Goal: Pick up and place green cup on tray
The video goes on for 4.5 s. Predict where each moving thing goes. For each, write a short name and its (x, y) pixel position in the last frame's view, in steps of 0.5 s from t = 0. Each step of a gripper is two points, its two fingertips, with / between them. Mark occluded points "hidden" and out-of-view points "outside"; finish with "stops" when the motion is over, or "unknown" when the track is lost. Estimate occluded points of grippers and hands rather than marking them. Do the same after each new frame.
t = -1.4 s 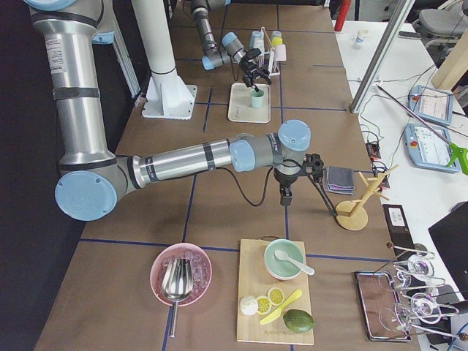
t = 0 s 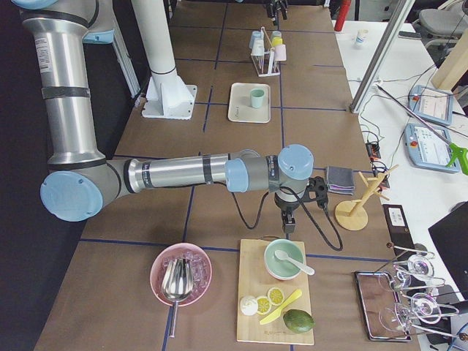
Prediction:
right gripper: (289, 233)/(289, 230) (283, 237)/(283, 234) (276, 242)/(276, 239) (275, 245)/(275, 242) (274, 246)/(274, 244) (273, 248)/(273, 245) (268, 253)/(268, 250) (263, 259)/(263, 256) (259, 263)/(259, 260) (259, 264)/(259, 261)

